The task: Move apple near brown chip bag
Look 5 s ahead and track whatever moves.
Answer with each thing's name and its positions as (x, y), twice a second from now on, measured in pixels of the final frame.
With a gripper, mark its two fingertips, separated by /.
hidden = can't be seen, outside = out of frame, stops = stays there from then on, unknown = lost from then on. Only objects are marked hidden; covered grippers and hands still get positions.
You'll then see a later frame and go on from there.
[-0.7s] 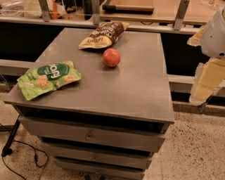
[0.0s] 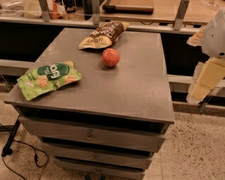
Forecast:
robot gripper: (191, 101)/(188, 43) (175, 95)/(180, 41) (159, 88)/(170, 40) (147, 84)/(162, 39) (144, 82)/(161, 38) (124, 80)/(144, 41) (106, 77)/(125, 41) (102, 72)/(120, 40) (101, 69)/(118, 40) (103, 66)/(117, 43) (109, 64)/(117, 47)

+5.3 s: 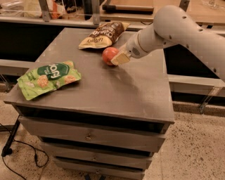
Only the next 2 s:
red apple: (111, 56) (85, 54) (61, 48) hidden hidden
robot gripper: (113, 62)/(119, 50) (118, 60)/(119, 55) (120, 57)/(118, 54) (117, 60)/(117, 54) (115, 63)/(116, 53)

